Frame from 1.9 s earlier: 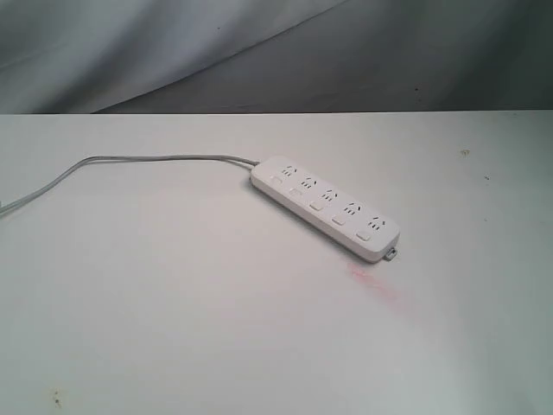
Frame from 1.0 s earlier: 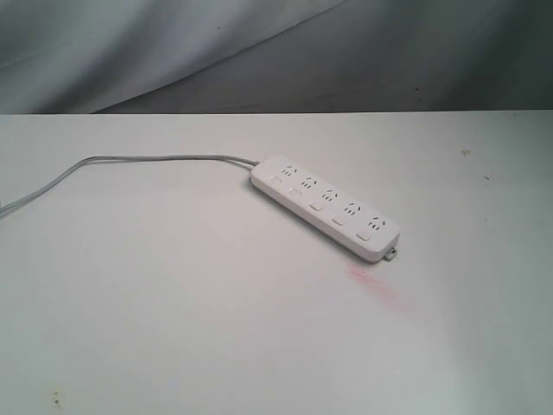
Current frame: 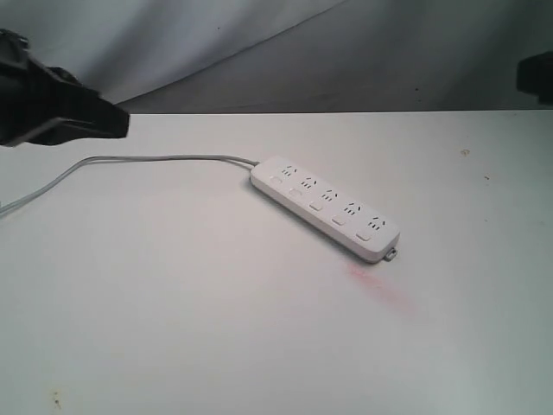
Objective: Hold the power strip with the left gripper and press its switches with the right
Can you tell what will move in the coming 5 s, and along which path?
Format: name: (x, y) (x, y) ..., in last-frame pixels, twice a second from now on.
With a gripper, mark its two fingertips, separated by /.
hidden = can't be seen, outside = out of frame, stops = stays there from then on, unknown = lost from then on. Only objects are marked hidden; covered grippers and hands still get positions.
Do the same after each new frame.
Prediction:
robot's left gripper: (162, 132)/(162, 132) (256, 166)/(256, 166) (305, 169)/(305, 169) (328, 190)/(328, 190) (329, 190)/(329, 190) stops
robot's right gripper: (540, 72)/(540, 72) (422, 130)/(422, 130) (393, 188)/(393, 188) (382, 197)/(382, 197) (369, 220)/(369, 220) (362, 228)/(362, 228) (360, 238)/(360, 238) (361, 240)/(361, 240) (348, 218)/(348, 218) (339, 217)/(339, 217) (336, 216)/(336, 216)

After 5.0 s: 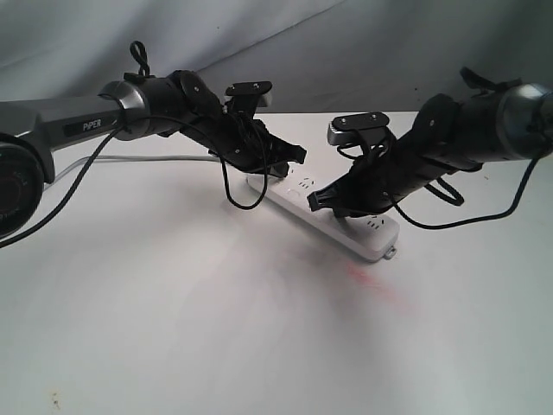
robot's right gripper: (336, 216)/(336, 216) (336, 213)/(336, 213) (331, 209)/(331, 209) (334, 211)/(334, 211) (335, 217)/(335, 217) (335, 222)/(335, 222) (339, 228)/(339, 228) (342, 230)/(342, 230) (344, 230)/(344, 230) (335, 232)/(335, 232) (332, 223)/(332, 223)

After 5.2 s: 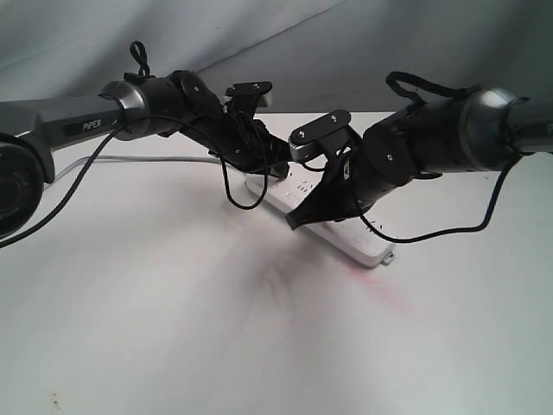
robot's right gripper: (324, 211)/(324, 211) (314, 195)/(314, 195) (312, 207)/(312, 207) (312, 207)/(312, 207) (311, 212)/(311, 212) (307, 222)/(307, 222) (309, 226)/(309, 226) (308, 226)/(308, 226) (305, 223)/(305, 223) (304, 216)/(304, 216) (297, 196)/(297, 196)

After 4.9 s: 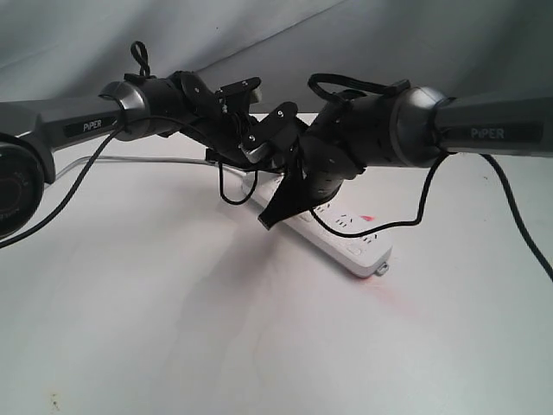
robot's left gripper: (331, 183)/(331, 183) (331, 184)/(331, 184) (331, 186)/(331, 186) (331, 186)/(331, 186) (331, 187)/(331, 187) (316, 117)/(316, 117) (139, 37)/(139, 37) outside outside outside outside
robot's right gripper: (298, 195)/(298, 195) (301, 212)/(301, 212) (300, 218)/(300, 218) (299, 224)/(299, 224) (297, 189)/(297, 189) (340, 128)/(340, 128) outside outside outside outside outside

